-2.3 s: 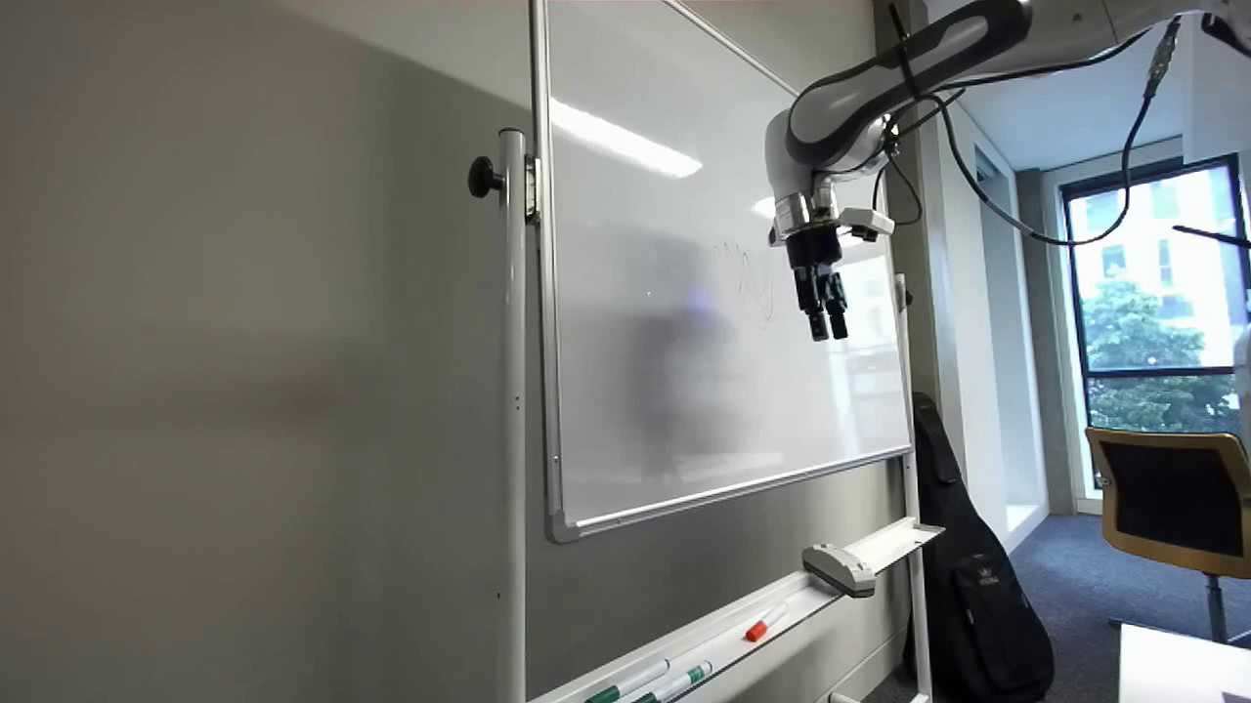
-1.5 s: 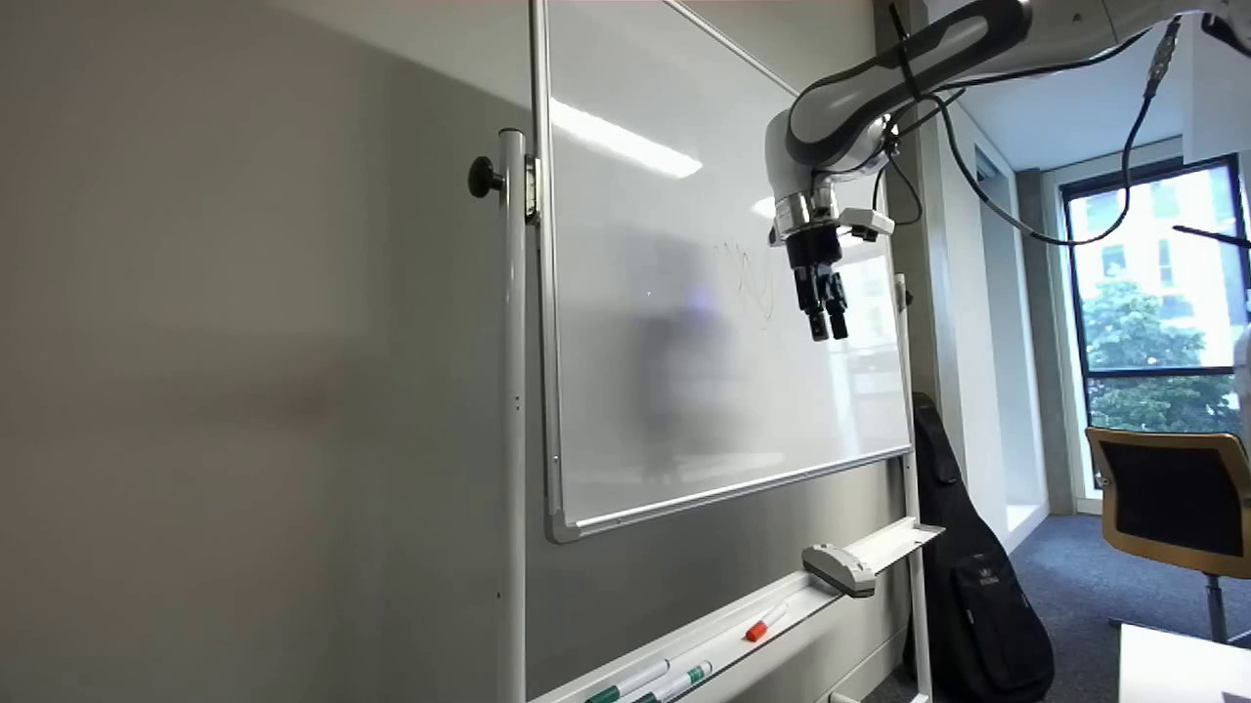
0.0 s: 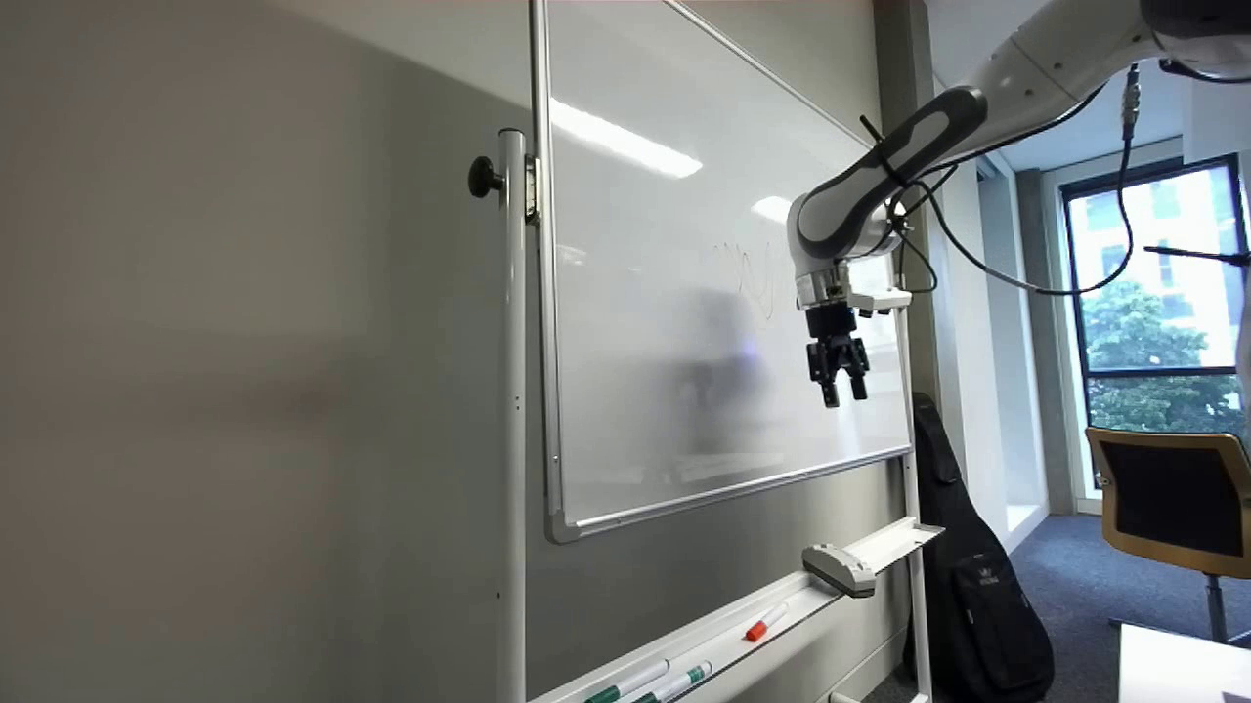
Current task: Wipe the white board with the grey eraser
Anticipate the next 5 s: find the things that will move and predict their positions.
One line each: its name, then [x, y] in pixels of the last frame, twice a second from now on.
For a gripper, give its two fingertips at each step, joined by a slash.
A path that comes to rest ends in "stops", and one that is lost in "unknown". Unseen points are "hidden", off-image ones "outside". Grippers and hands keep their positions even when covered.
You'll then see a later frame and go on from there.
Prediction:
gripper: [859, 400]/[833, 408] [867, 407]/[840, 415] [873, 445]/[843, 456] [886, 495]/[853, 509] [880, 501]/[848, 515] [880, 505]/[848, 519] [885, 547]/[853, 564] [864, 544]/[830, 557] [862, 552]/[827, 563] [869, 559]/[835, 569] [859, 560]/[827, 571]

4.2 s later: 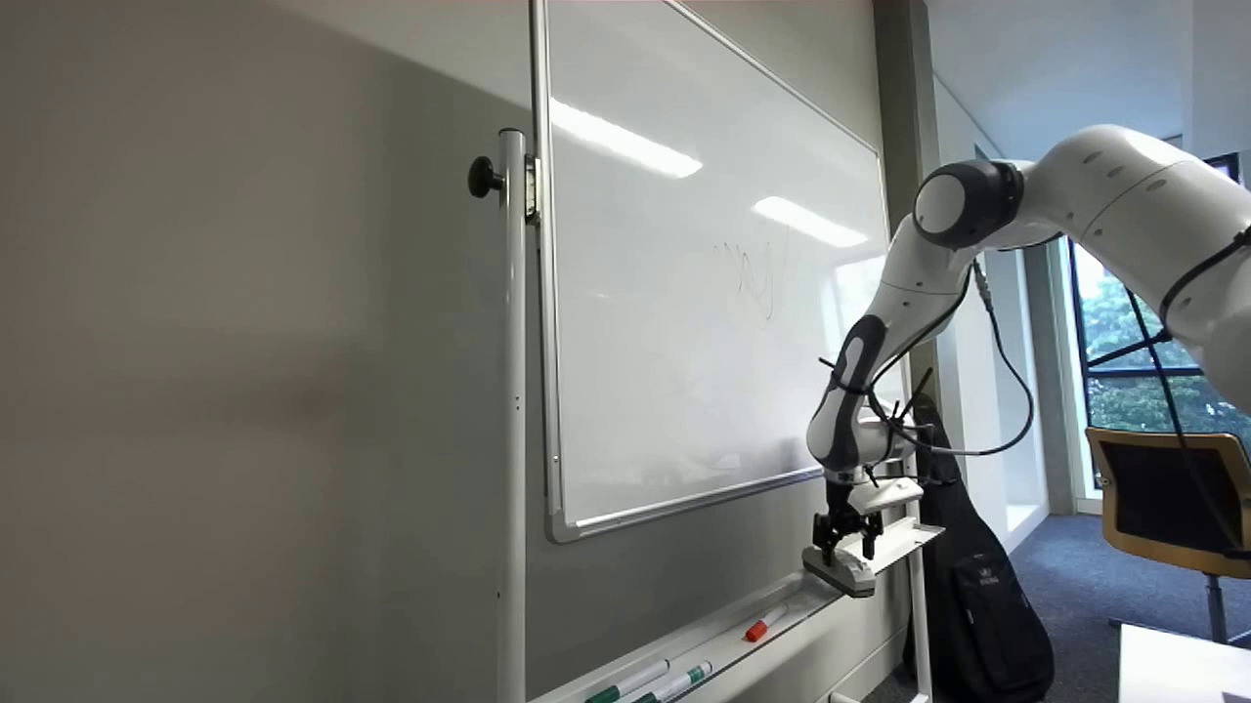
grey eraser: [839, 570] [839, 570] [839, 570] [839, 570] [840, 572] [852, 570] [861, 552] [871, 530] [879, 511] [876, 485] [865, 456]
gripper: [866, 558]/[832, 568] [866, 558]/[833, 569] [857, 562]/[827, 573] [862, 566]/[833, 577] [858, 573]/[839, 580] [873, 570]/[852, 578] [881, 555]/[860, 565] [888, 525]/[867, 536] [902, 508]/[882, 521] [897, 486]/[877, 501] [881, 455]/[860, 470]

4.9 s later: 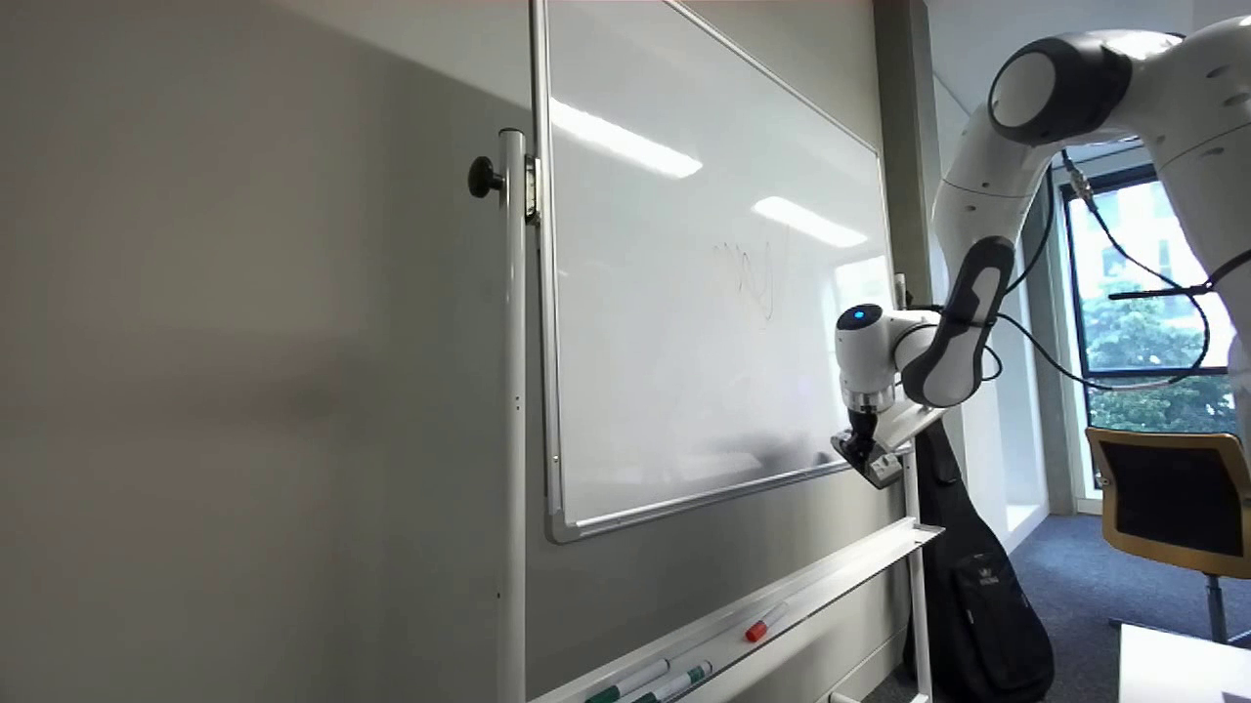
grey eraser: [868, 457] [849, 451] [835, 437] [831, 403] [829, 369] [829, 339] [819, 314] [805, 314] [801, 328] stops
gripper: [884, 457]/[863, 472] [867, 449]/[842, 463] [854, 445]/[828, 455] [845, 409]/[819, 416] [842, 383]/[816, 388] [842, 351]/[817, 353] [829, 327]/[807, 327] [813, 331]/[793, 330] [810, 349]/[791, 348] stops

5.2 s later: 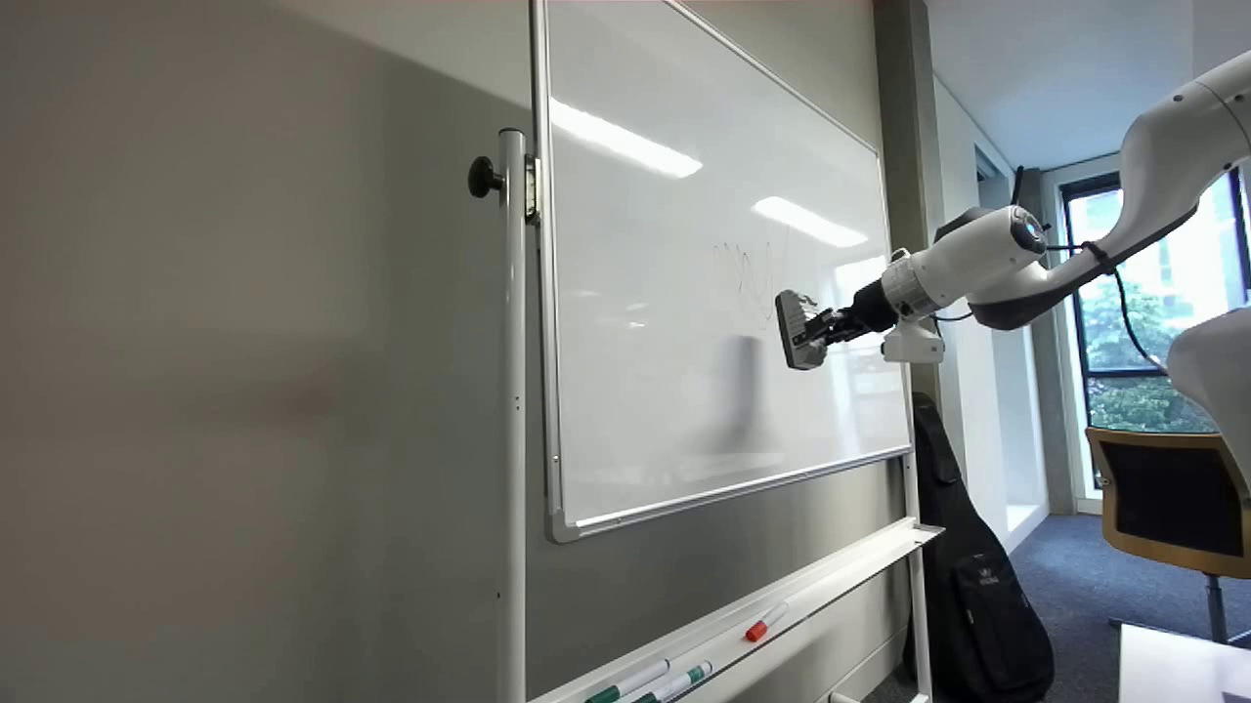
grey eraser: [801, 330] [801, 330] [801, 330] [801, 330] [801, 330] [801, 330] [801, 330] [798, 326] [782, 315] [764, 308] [750, 304]
gripper: [811, 347]/[792, 346] [811, 347]/[792, 346] [811, 347]/[792, 346] [811, 347]/[792, 346] [811, 347]/[792, 346] [811, 347]/[792, 346] [811, 347]/[792, 346] [810, 346]/[791, 345] [793, 333]/[774, 331] [763, 324]/[745, 322] [749, 319]/[731, 318]

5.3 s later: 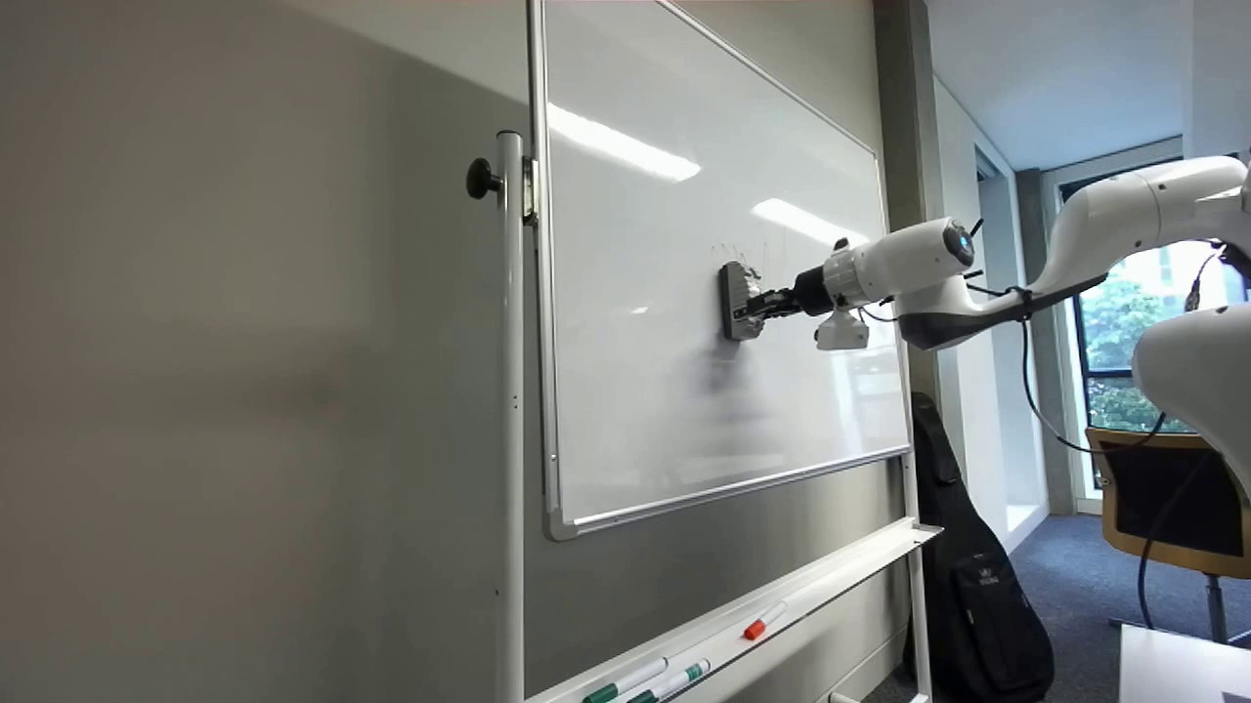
grey eraser: [741, 301] [753, 295] [781, 289] [798, 284] [797, 279] [776, 273] [752, 268] [736, 265] [720, 261] [737, 259] [781, 256]
gripper: [749, 319]/[732, 318] [759, 314]/[742, 313] [788, 304]/[771, 304] [809, 299]/[791, 299] [806, 296]/[787, 297] [786, 286]/[767, 287] [747, 286]/[730, 286] [704, 285]/[689, 284] [705, 284]/[690, 283] [742, 275]/[726, 274] [799, 271]/[781, 272]

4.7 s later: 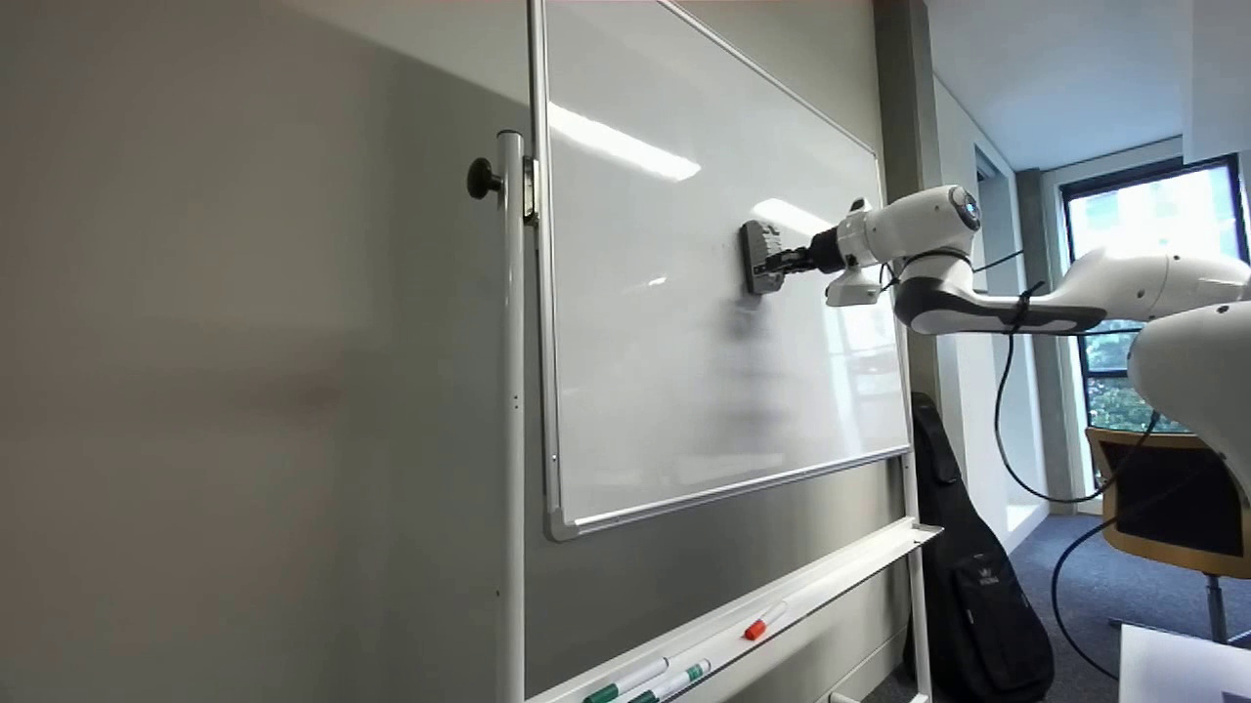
grey eraser: [762, 258] [797, 254] [796, 252] [788, 248] [766, 242] [732, 248] [714, 270] [725, 297] [750, 322] [776, 333] [794, 324]
gripper: [770, 274]/[753, 273] [807, 269]/[788, 269] [802, 267]/[783, 267] [795, 262]/[777, 262] [772, 257]/[754, 258] [735, 263]/[718, 263] [716, 290]/[701, 290] [726, 323]/[712, 324] [748, 350]/[733, 351] [781, 353]/[765, 353] [804, 325]/[787, 324]

